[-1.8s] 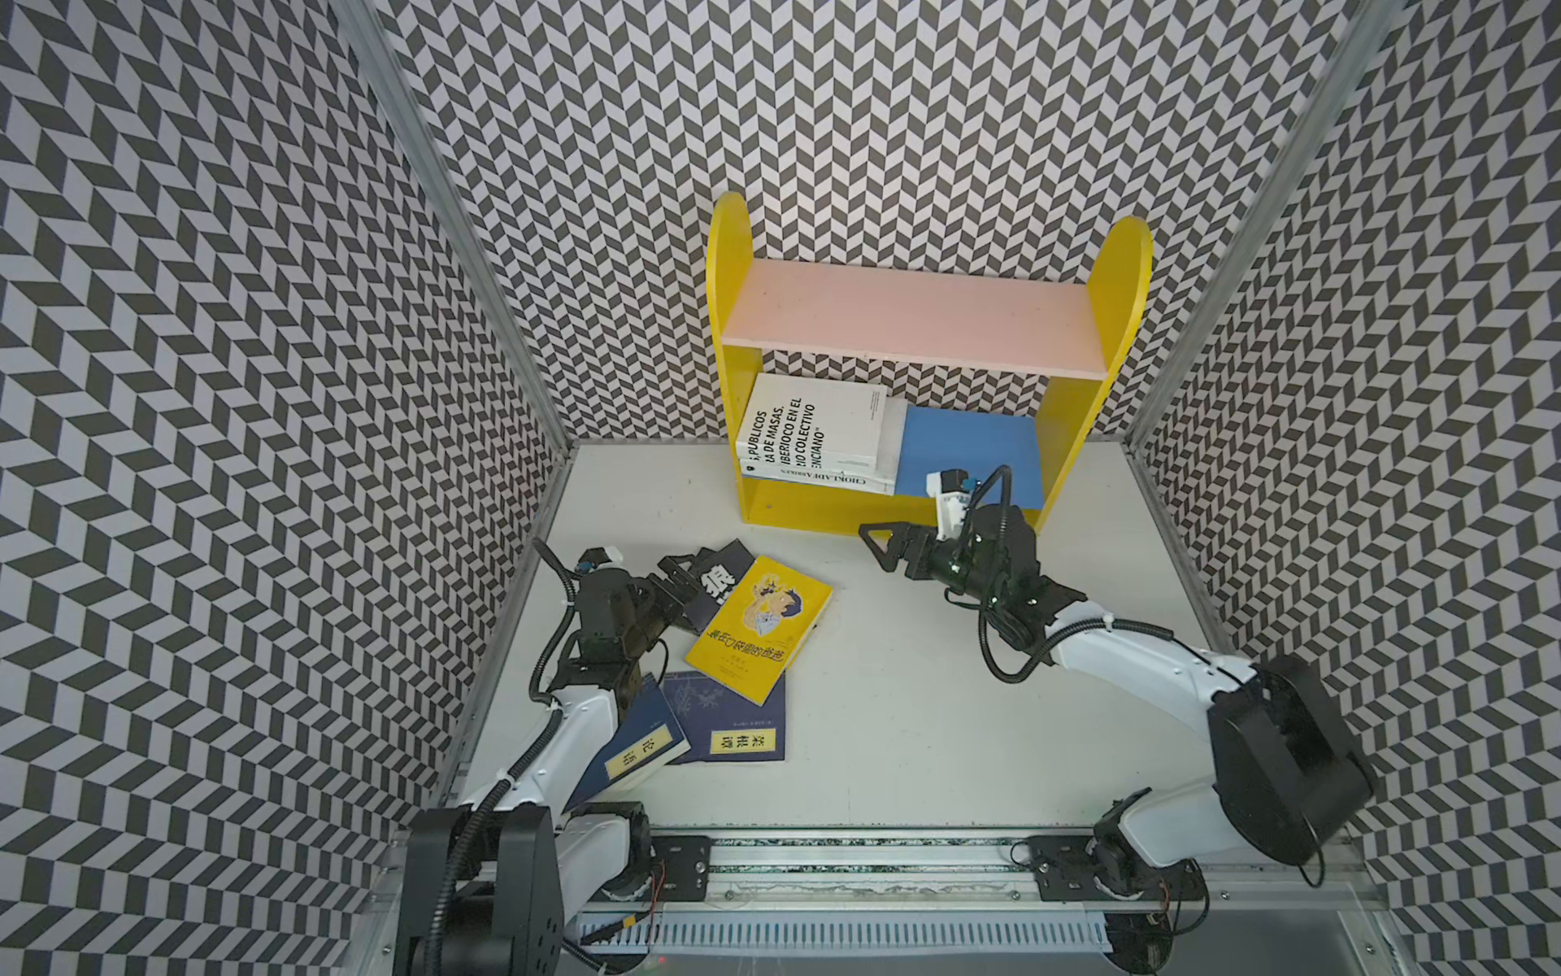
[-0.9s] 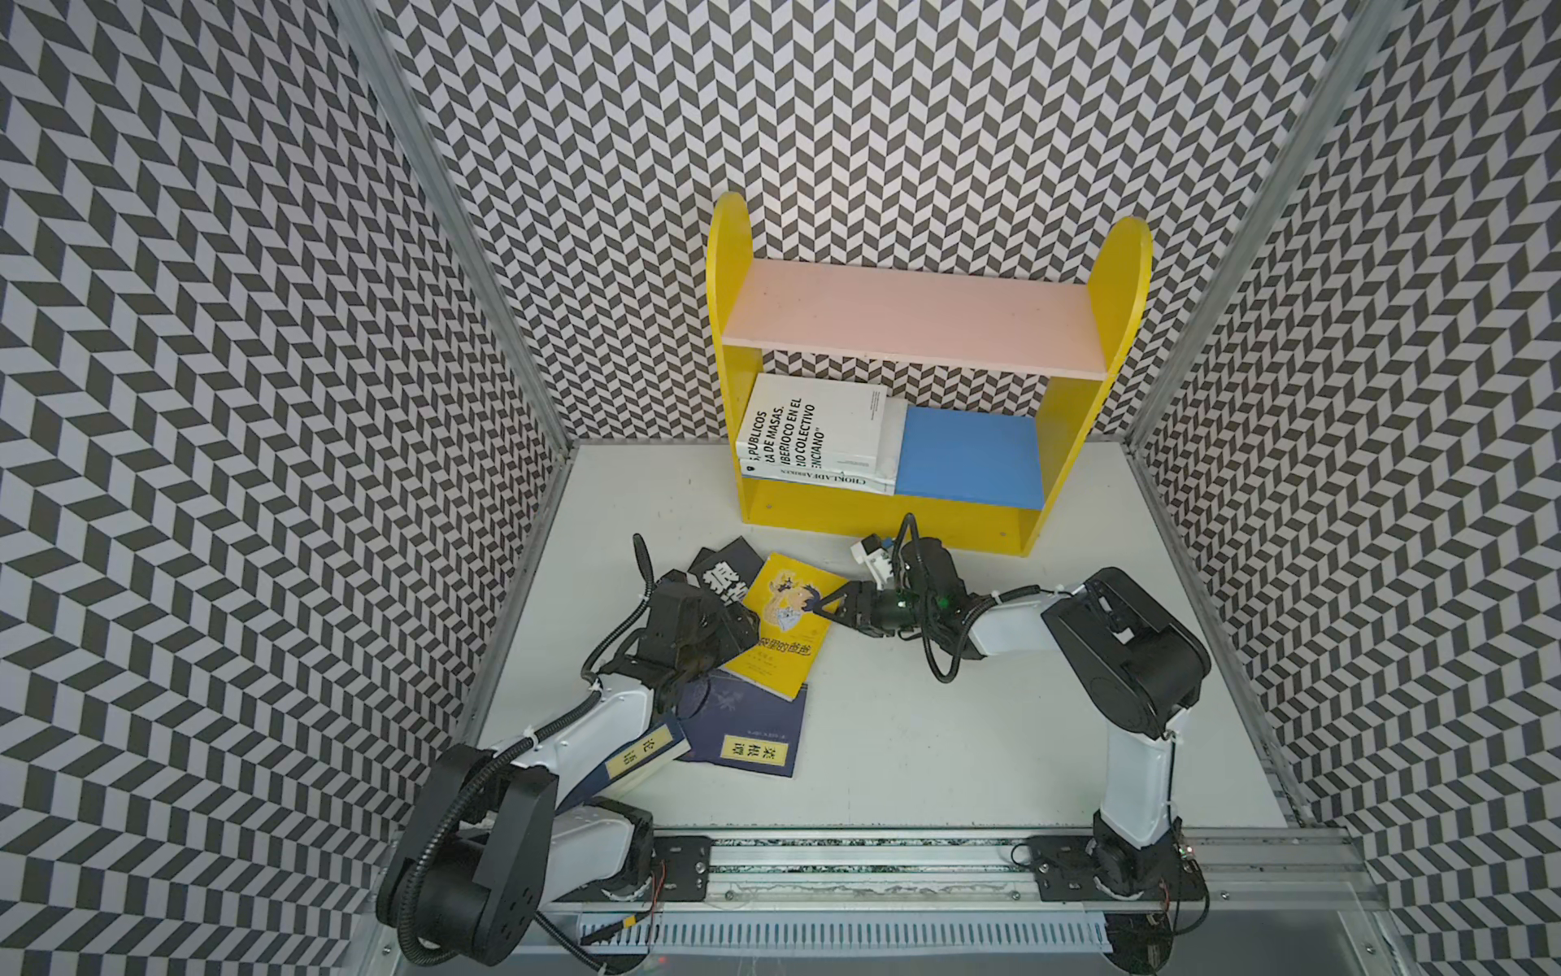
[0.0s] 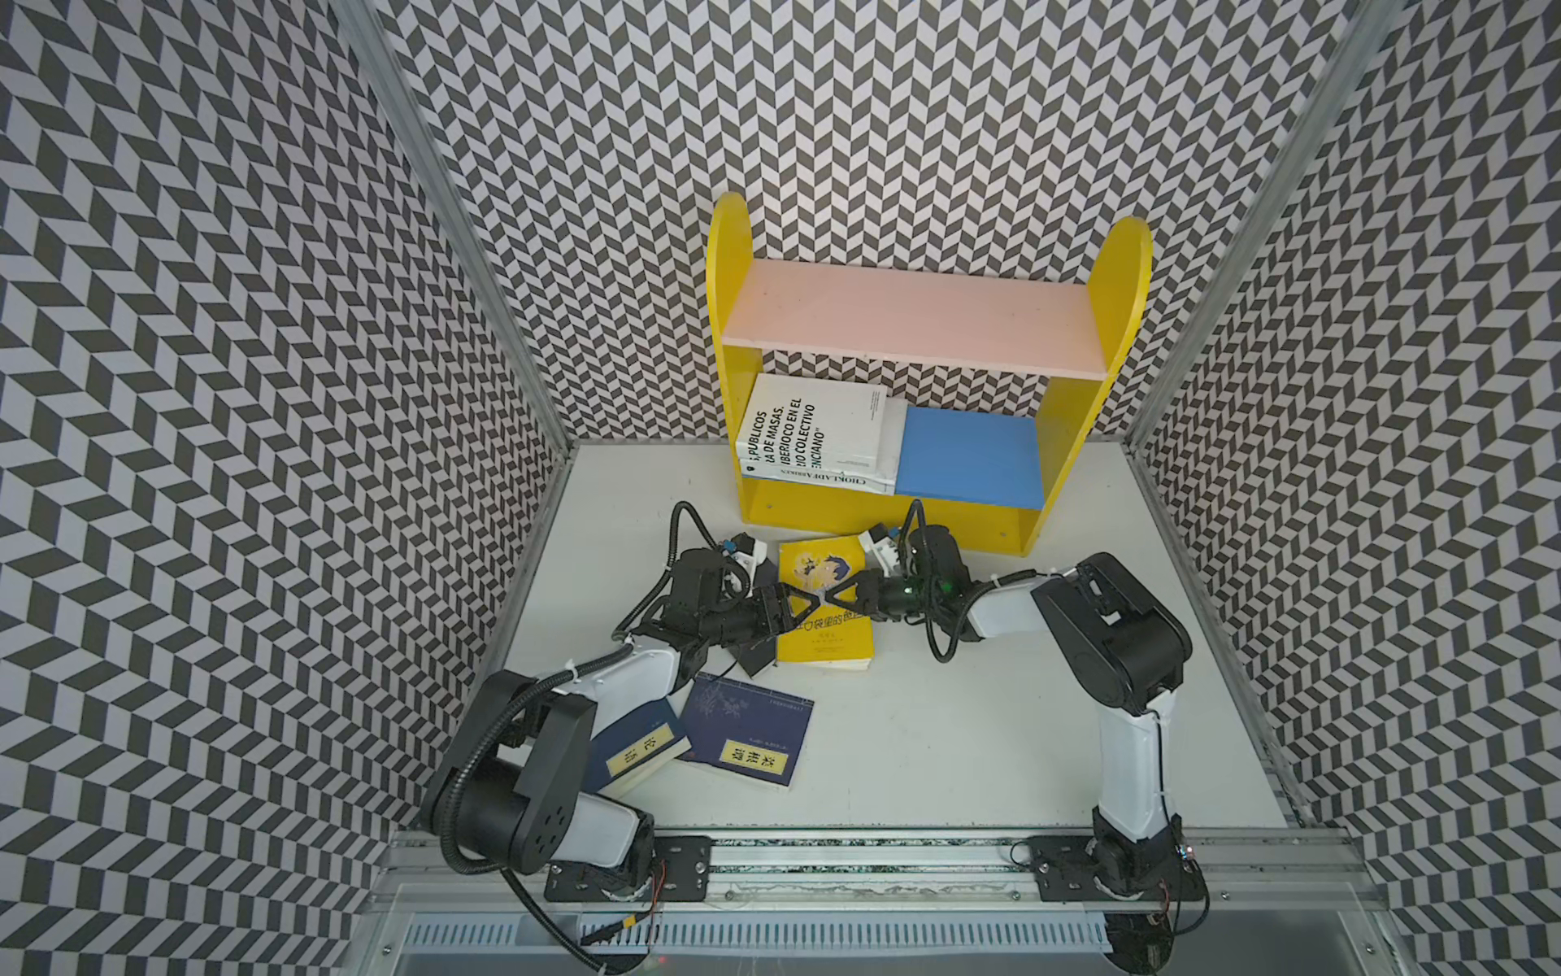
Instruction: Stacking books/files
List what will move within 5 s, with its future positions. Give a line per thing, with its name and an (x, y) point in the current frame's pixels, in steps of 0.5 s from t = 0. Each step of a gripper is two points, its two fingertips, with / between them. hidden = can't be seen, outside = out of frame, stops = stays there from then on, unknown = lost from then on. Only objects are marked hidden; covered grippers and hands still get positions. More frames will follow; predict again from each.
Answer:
yellow book with cartoon cover: (824, 600) (827, 600) (827, 603) (825, 600) (821, 560) (823, 431) (802, 362) (822, 368) (832, 381) (834, 407) (836, 426)
robot's left gripper: (794, 611)/(819, 602) (770, 607)/(803, 596) (784, 611)/(810, 603) (800, 610)/(804, 608) (799, 584)/(803, 583) (789, 447)/(792, 448) (775, 393)/(778, 393) (798, 399)/(800, 399) (809, 405)/(811, 405) (803, 405)/(819, 411) (787, 412)/(789, 412)
robot's right gripper: (825, 598)/(833, 602) (840, 587)/(858, 590) (848, 595)/(860, 596) (842, 594)/(854, 595) (872, 517)/(899, 513) (938, 444)/(960, 429) (899, 468)/(895, 454) (877, 449)/(871, 437) (869, 444)/(866, 442) (883, 454)/(881, 453) (885, 475)/(883, 474)

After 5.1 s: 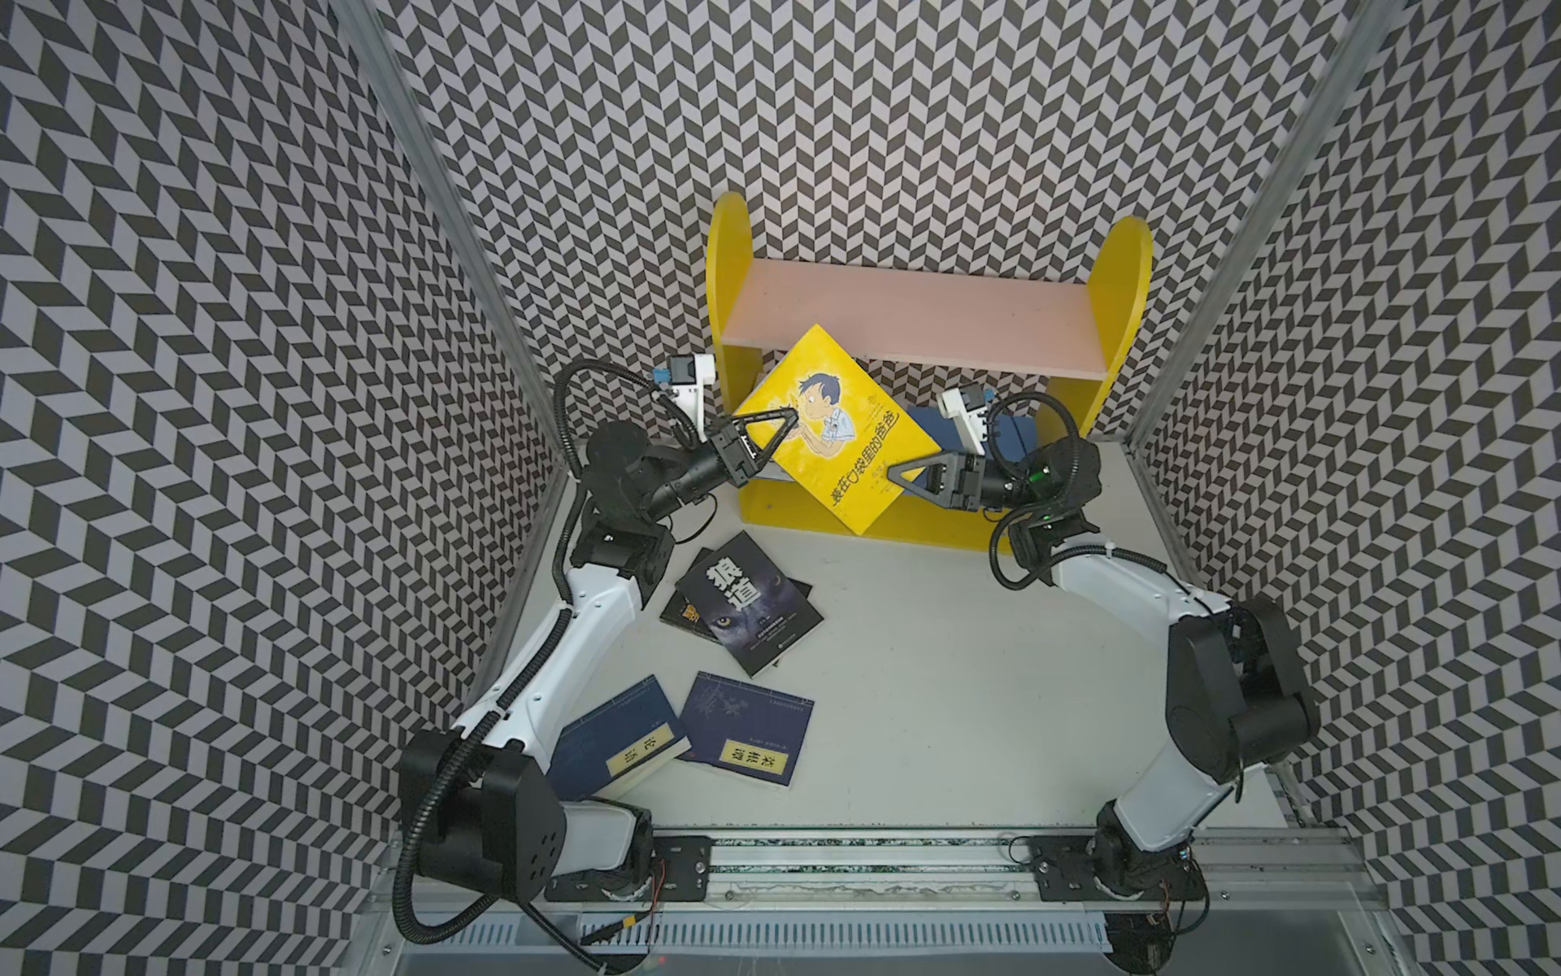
yellow book with cartoon cover: (837, 429) (818, 443) (799, 456) (797, 441) (807, 417) stops
robot's left gripper: (789, 412)/(791, 412) (768, 463)/(770, 462) (752, 460)/(752, 458) (747, 449)/(750, 444) (713, 448)/(729, 432) (672, 420)/(703, 404) (688, 418)/(723, 404) (717, 423)/(752, 412) (727, 428)/(768, 414) (717, 436)/(760, 418) (717, 436)/(760, 418)
robot's right gripper: (888, 472)/(883, 470) (878, 503)/(867, 508) (849, 513)/(842, 518) (843, 491)/(842, 493) (870, 457)/(870, 459) (870, 432)/(871, 435) (861, 427)/(863, 430) (858, 431)/(859, 434) (857, 433)/(859, 437) (858, 425)/(862, 432) (871, 423)/(876, 428)

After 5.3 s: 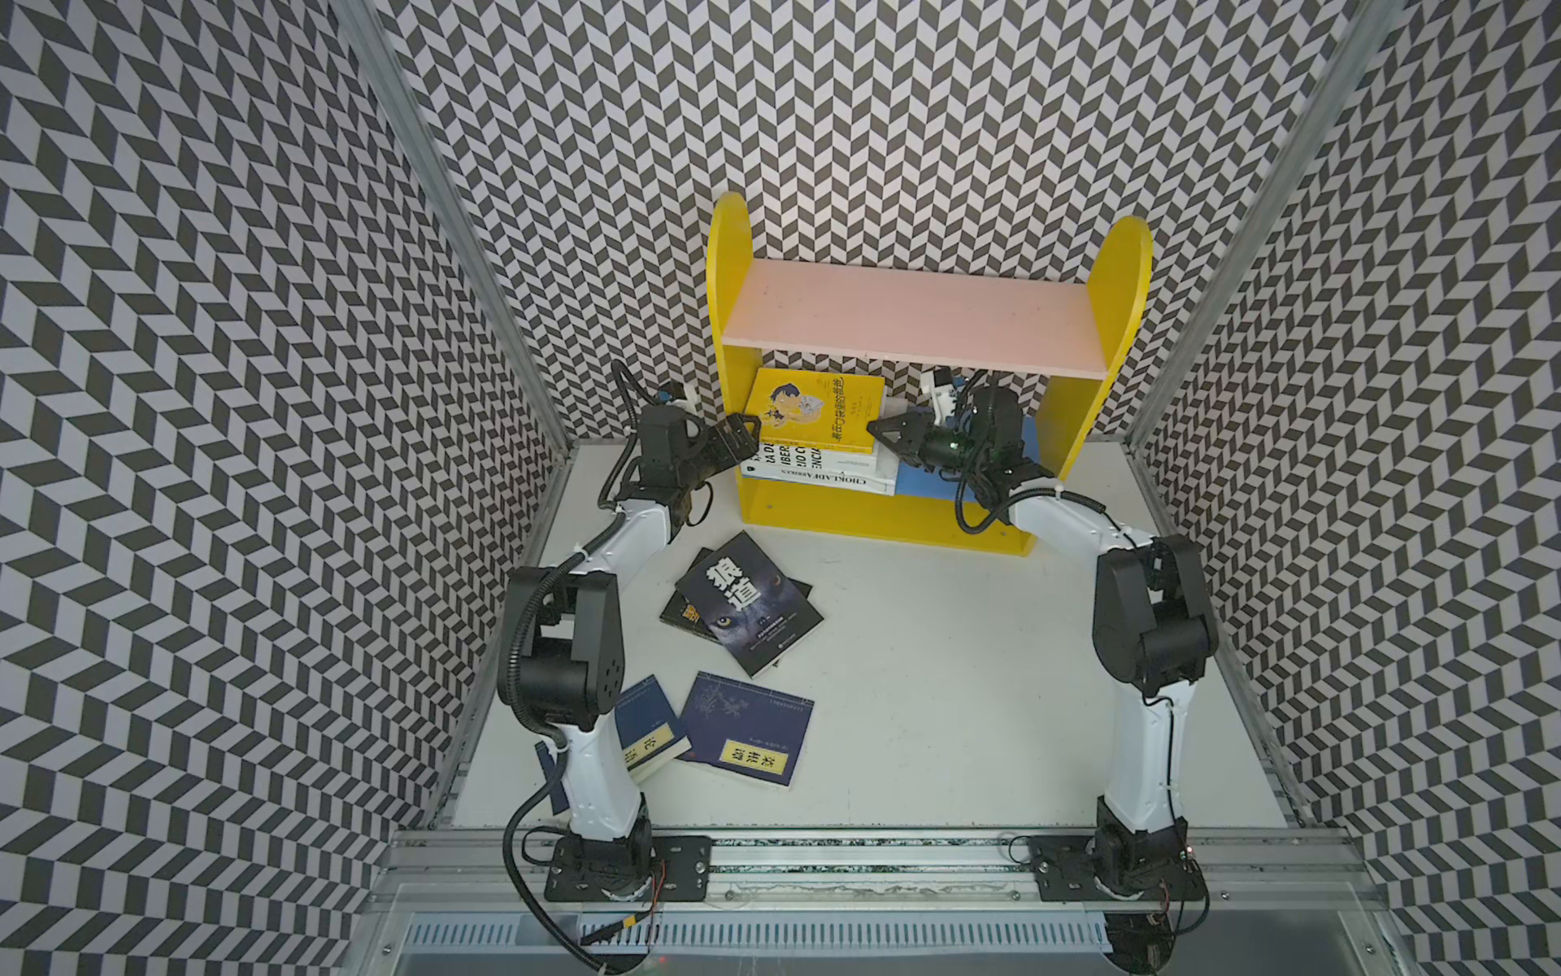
robot's left gripper: (718, 436)/(760, 418) (719, 440)/(760, 421) (720, 442)/(759, 422) (721, 442)/(760, 423) (713, 423)/(757, 414) (701, 548)/(742, 525) (714, 620)/(752, 593) (715, 641)/(752, 616) (732, 650)/(762, 629) (758, 618)/(775, 605) (754, 631)/(767, 621)
robot's right gripper: (872, 424)/(876, 428) (870, 425)/(875, 430) (869, 419)/(878, 427) (876, 416)/(887, 424) (891, 411)/(908, 419) (903, 491)/(925, 495) (834, 573)/(855, 572) (798, 582)/(813, 578) (777, 595)/(788, 591) stops

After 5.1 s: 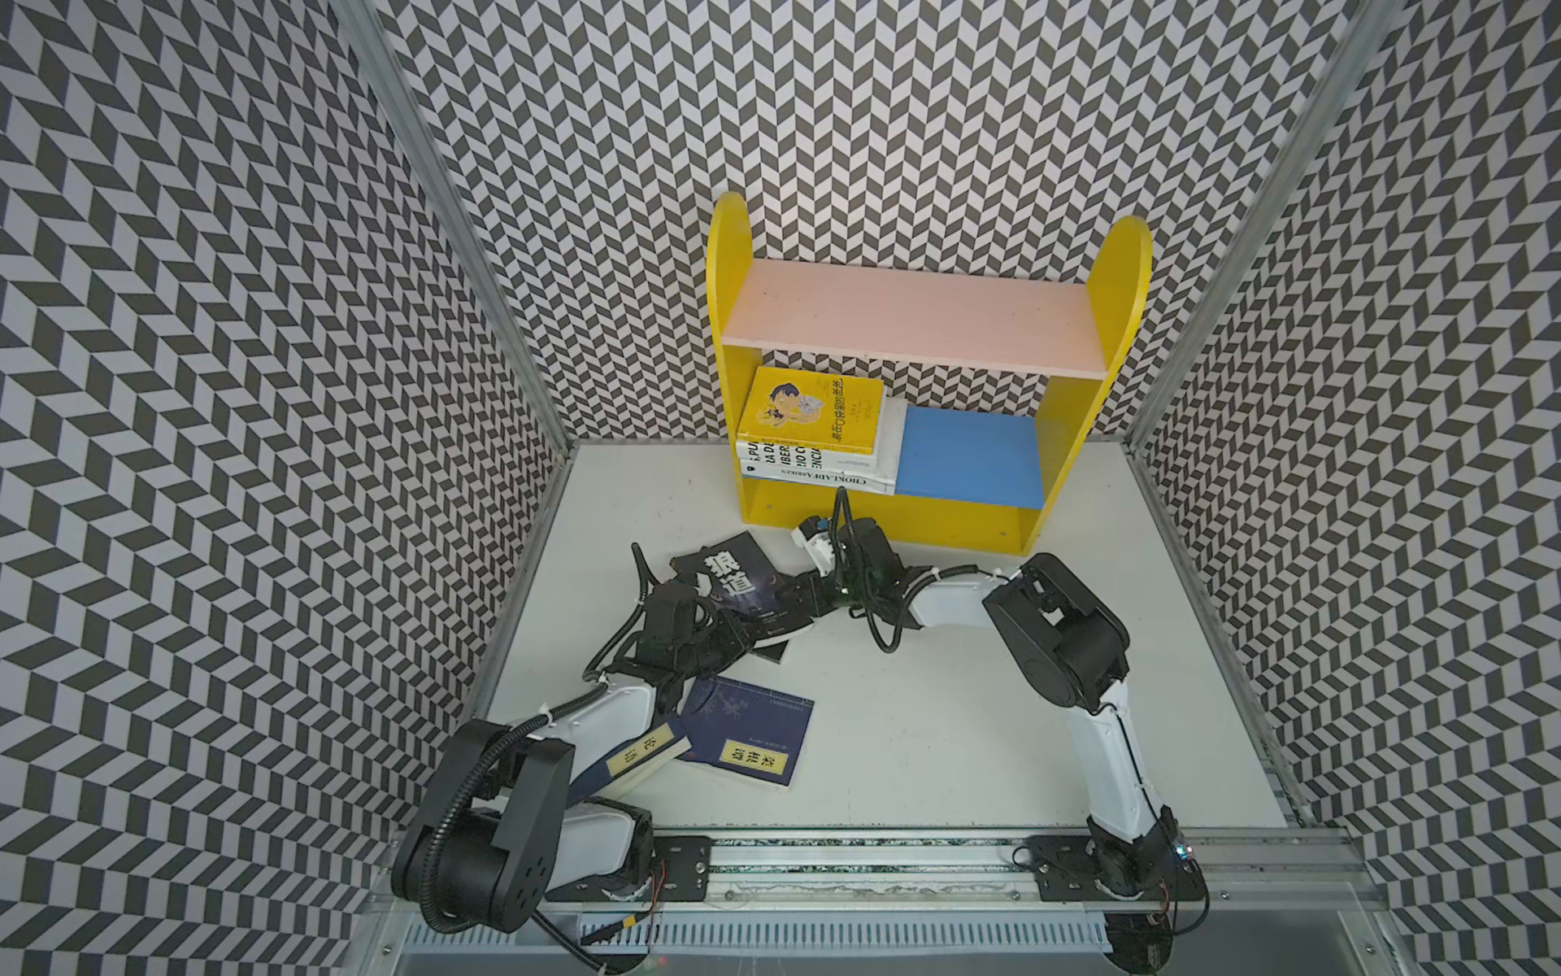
dark book with wolf cover: (741, 593) (749, 581) (717, 434) (748, 394) (777, 393) (807, 402) (825, 420) (828, 444) (812, 472) (788, 478) (790, 473)
robot's left gripper: (754, 633)/(764, 624) (756, 627)/(760, 624) (733, 509)/(737, 510) (763, 468)/(766, 470) (809, 479)/(811, 482) (815, 469)/(822, 482) (762, 381)/(788, 406) (783, 397)/(786, 400) (754, 460)/(756, 460) (725, 462)/(726, 461) (725, 456)/(726, 455)
robot's right gripper: (775, 598)/(785, 594) (779, 583)/(795, 576) (820, 501)/(838, 466) (853, 490)/(844, 445) (849, 469)/(839, 447) (852, 460)/(848, 455) (879, 474)/(875, 470) (885, 486)/(881, 481) (890, 489)/(879, 483) (855, 523)/(845, 523) (844, 532)/(835, 534)

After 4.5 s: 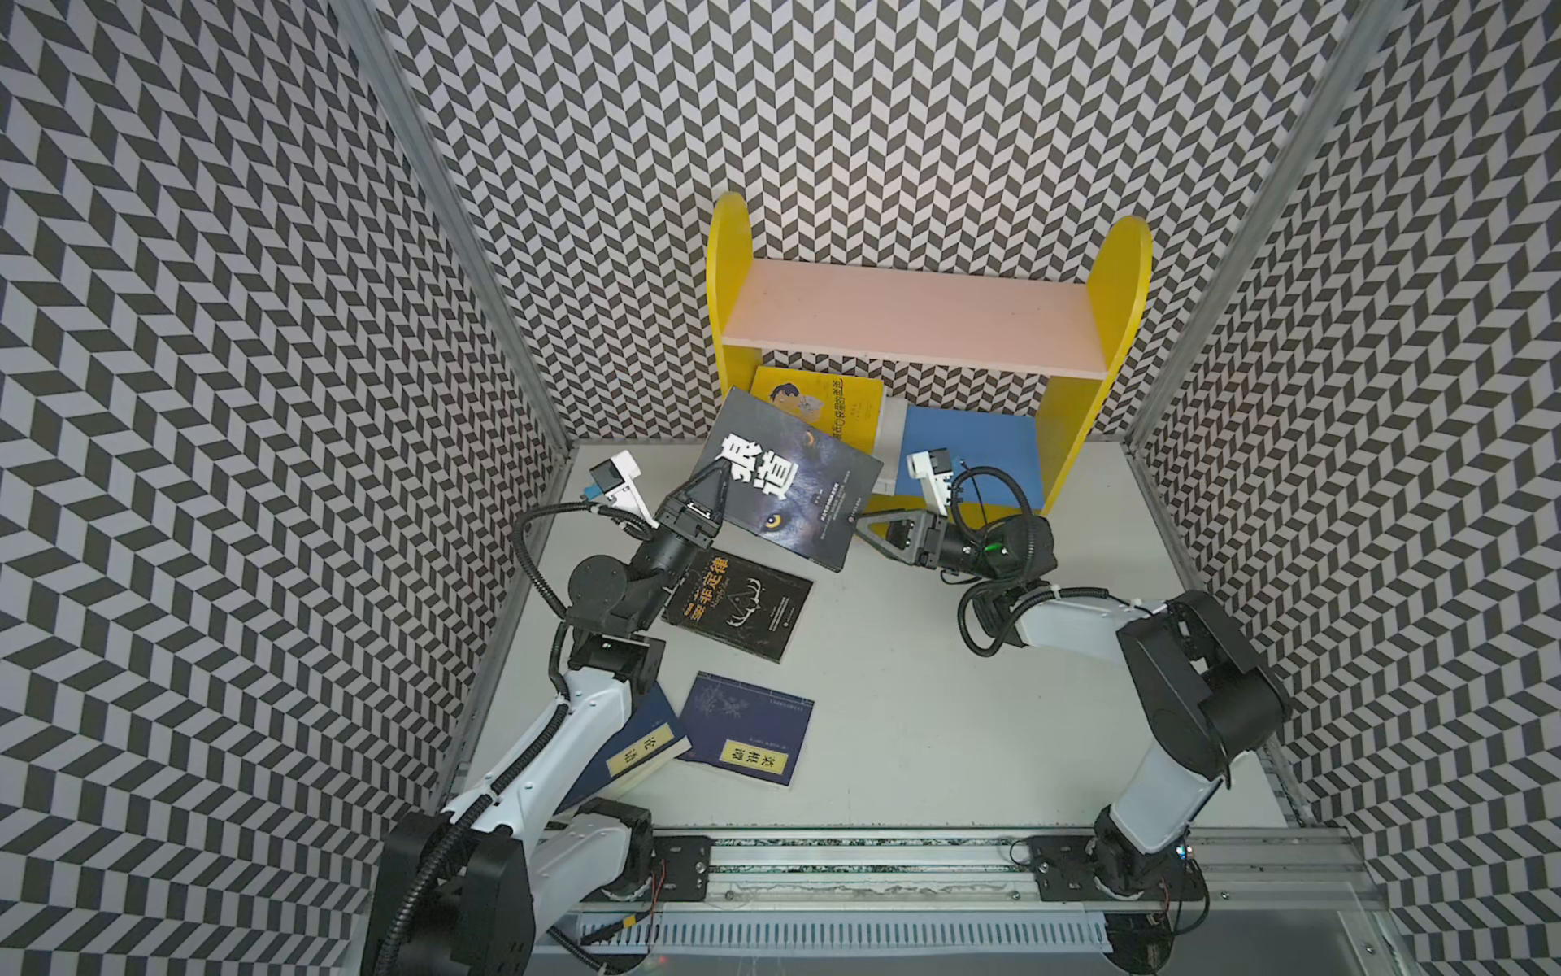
dark book with wolf cover: (788, 478) (790, 473) (793, 468) (800, 460) (830, 441) (839, 419) (824, 402) stops
robot's left gripper: (725, 462)/(726, 461) (725, 457)/(726, 456) (731, 453)/(731, 452) (728, 451)/(733, 444) (680, 429)/(712, 413) (672, 441)/(711, 424) (687, 414)/(734, 411) (704, 421)/(747, 417) (706, 412)/(748, 406) stops
robot's right gripper: (858, 521)/(848, 521) (845, 532)/(836, 533) (836, 533)/(832, 535) (842, 520)/(840, 521) (865, 480)/(865, 481) (877, 445)/(878, 447) (864, 439)/(866, 441) stops

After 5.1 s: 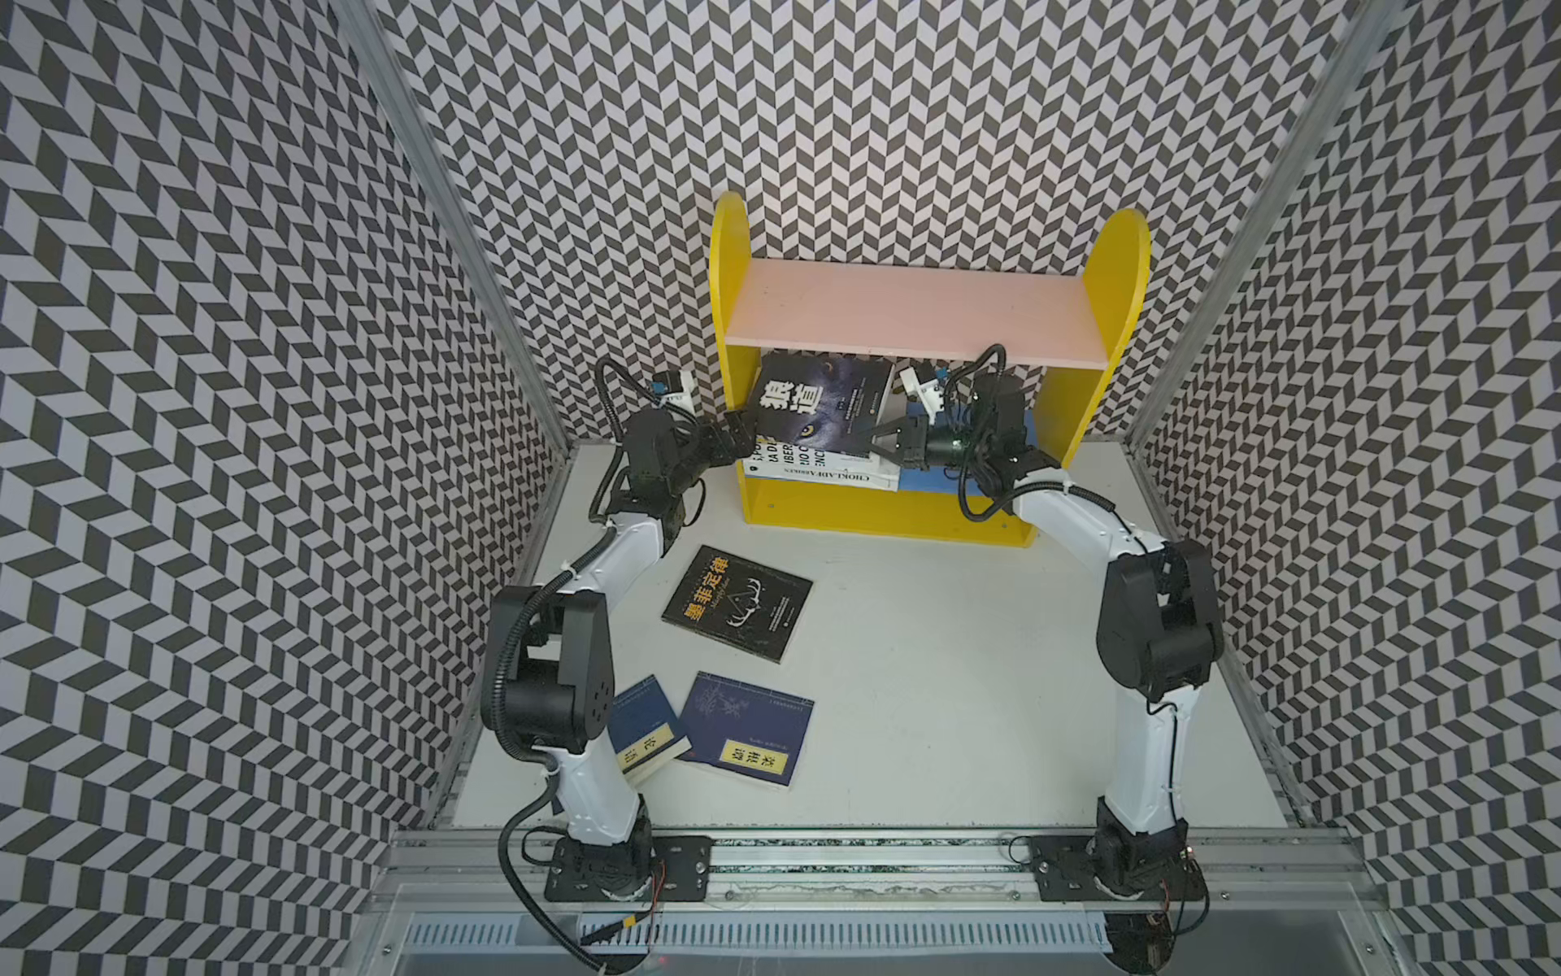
robot's left gripper: (714, 418)/(758, 409) (711, 428)/(754, 416) (709, 430)/(752, 416) (710, 430)/(753, 417) (711, 433)/(754, 421) (703, 437)/(746, 422) (691, 431)/(735, 415) (677, 448)/(722, 428) (686, 564)/(723, 533) (700, 621)/(734, 586) (708, 647)/(742, 611)
robot's right gripper: (860, 437)/(862, 439) (860, 431)/(862, 434) (868, 427)/(871, 429) (871, 421)/(874, 423) (875, 412)/(880, 416) (869, 413)/(875, 417) (871, 414)/(883, 419) (872, 419)/(883, 423) (870, 489)/(892, 488) (813, 548)/(848, 536) (791, 555)/(814, 547)

